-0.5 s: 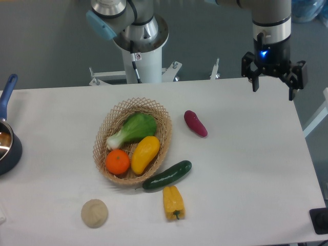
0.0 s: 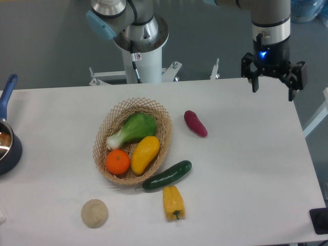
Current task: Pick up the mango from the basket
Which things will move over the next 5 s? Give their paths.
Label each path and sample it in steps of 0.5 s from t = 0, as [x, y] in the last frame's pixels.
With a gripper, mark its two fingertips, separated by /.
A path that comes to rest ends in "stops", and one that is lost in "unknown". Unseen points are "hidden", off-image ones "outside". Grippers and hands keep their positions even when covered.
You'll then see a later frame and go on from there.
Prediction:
gripper: [295, 94]/[261, 87] [287, 97]/[254, 90] [260, 97]/[230, 90] [203, 119]/[174, 113] [171, 138]/[144, 129] [163, 147]/[138, 136] [160, 150]/[136, 139] [161, 154]/[137, 143] [163, 154]/[139, 143] [164, 154]/[140, 143] [158, 152]/[143, 146]

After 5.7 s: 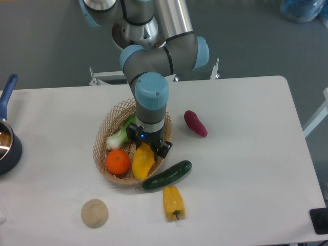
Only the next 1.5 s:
yellow mango: [143, 160] [157, 167] [207, 163] [256, 159]
wicker basket: [133, 141] [133, 141] [133, 150] [134, 159]
green bok choy: [133, 130] [133, 130] [132, 139] [131, 148]
orange: [118, 162] [118, 162] [122, 173] [126, 185]
dark green cucumber: [168, 176] [168, 176] [171, 177] [174, 178]
yellow bell pepper: [173, 203] [173, 203] [176, 205] [178, 207]
gripper: [159, 156]/[149, 150] [169, 164]/[156, 159] [236, 163]/[219, 160] [282, 156]/[265, 152]

